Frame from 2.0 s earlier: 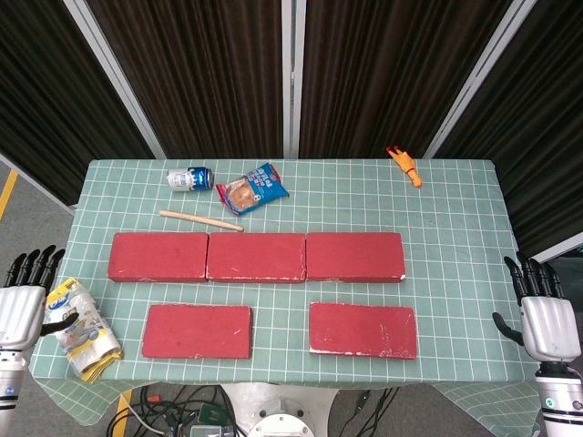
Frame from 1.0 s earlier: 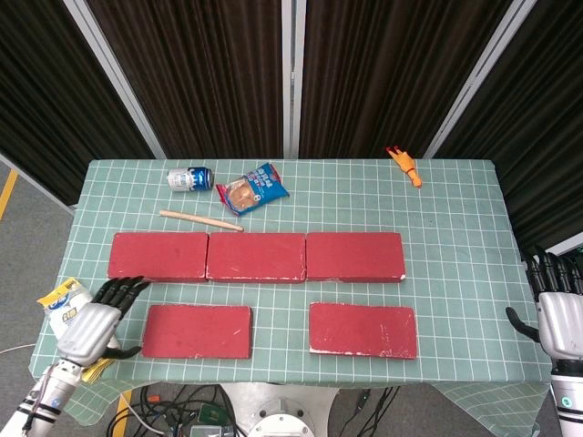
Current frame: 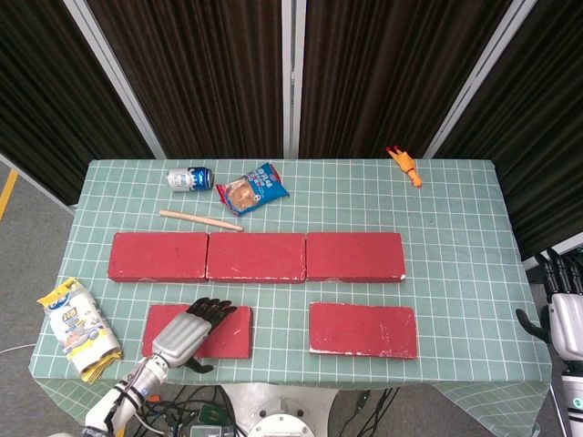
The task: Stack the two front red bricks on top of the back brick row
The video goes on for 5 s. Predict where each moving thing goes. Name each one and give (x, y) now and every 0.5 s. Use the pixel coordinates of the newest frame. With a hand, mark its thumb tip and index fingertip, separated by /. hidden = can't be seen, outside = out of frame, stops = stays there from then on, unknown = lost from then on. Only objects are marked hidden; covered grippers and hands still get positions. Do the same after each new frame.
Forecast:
red brick: (197, 331) (197, 331) (197, 331) (196, 326) (198, 295) (206, 262) (219, 255) (222, 253) (219, 252) stops
left robot hand: (212, 368)/(236, 308) (214, 363)/(235, 304) (211, 360)/(230, 302) (211, 356)/(230, 296) (213, 326)/(232, 263) (222, 290)/(239, 231) (233, 280)/(251, 226) (236, 277)/(254, 225) (232, 275)/(251, 223) stops
right robot hand: (517, 310)/(536, 254) (521, 310)/(540, 254) (522, 310)/(541, 254) (524, 310)/(545, 254) (532, 309)/(555, 252) (530, 306)/(553, 248) (530, 306)/(553, 248) (531, 306)/(554, 250) (530, 306)/(553, 249) stops

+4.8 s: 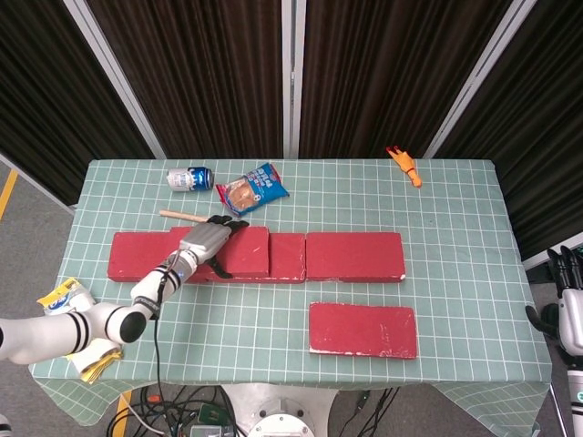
left robot hand: (231, 276)/(249, 224) (231, 277)/(251, 225) (231, 276)/(249, 224) (229, 276)/(249, 225) (229, 276)/(249, 224) (229, 276)/(248, 224) (228, 276)/(246, 225) (226, 277)/(245, 224) (226, 277)/(245, 224) (225, 276)/(245, 222) (207, 266)/(222, 208)

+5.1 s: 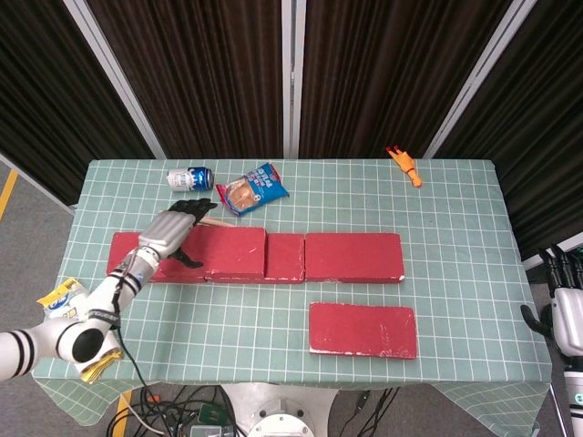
chipped red brick: (363, 330) (363, 330) (363, 330) (363, 330) (360, 328) (359, 324) (358, 320) (351, 267) (338, 251) (328, 248) (322, 249)
left robot hand: (202, 264)/(217, 205) (154, 271)/(159, 207) (121, 290)/(114, 225) (106, 298)/(95, 233) (100, 301)/(89, 238) (96, 303)/(85, 239) stops
right robot hand: (523, 306)/(539, 250) (499, 335)/(507, 268) (431, 360)/(413, 296) (392, 361)/(367, 302) (374, 356)/(351, 299) (369, 352)/(348, 294) (368, 348)/(348, 289) (361, 296)/(339, 234) (348, 277)/(326, 220) (339, 272)/(315, 217) (333, 273)/(310, 219)

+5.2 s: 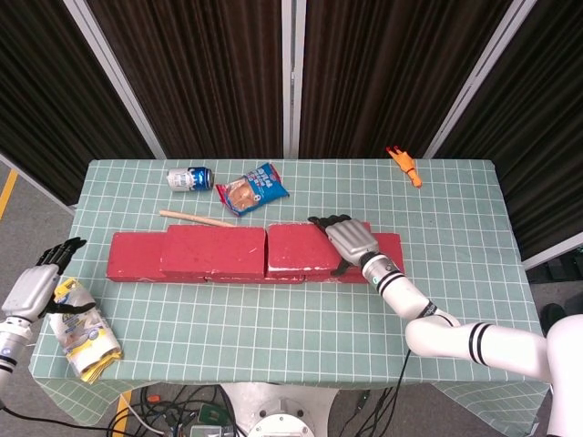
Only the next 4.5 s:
left robot hand: (95, 304)/(86, 241) (95, 304)/(86, 240) (95, 305)/(86, 243) (95, 307)/(86, 244) (95, 308)/(86, 246) (95, 309)/(86, 247) (94, 308)/(85, 246) (93, 307)/(83, 243) (86, 308)/(71, 243) (75, 319)/(57, 255)
right robot hand: (332, 273)/(309, 218) (330, 275)/(307, 221) (328, 276)/(306, 221) (326, 276)/(303, 221) (325, 276)/(302, 222) (324, 277)/(302, 223) (326, 278)/(304, 223) (351, 280)/(332, 221) (448, 298)/(442, 234) (507, 341)/(515, 278)

